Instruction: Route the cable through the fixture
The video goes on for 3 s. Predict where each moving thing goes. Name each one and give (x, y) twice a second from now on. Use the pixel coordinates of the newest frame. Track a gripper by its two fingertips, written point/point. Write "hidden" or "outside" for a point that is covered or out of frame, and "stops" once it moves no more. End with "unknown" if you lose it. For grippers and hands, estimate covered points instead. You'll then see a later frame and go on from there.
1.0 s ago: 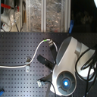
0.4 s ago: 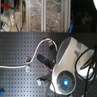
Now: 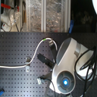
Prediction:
white cable: (49, 39) (49, 38) (49, 37) (49, 36) (48, 35) (47, 35) (47, 34)
robot's right gripper: (57, 65)/(57, 64) (54, 65)/(55, 65) (55, 64)/(55, 63) (54, 64)/(55, 63) (53, 63)/(53, 63) (53, 61)/(54, 60) (50, 61)/(50, 60)

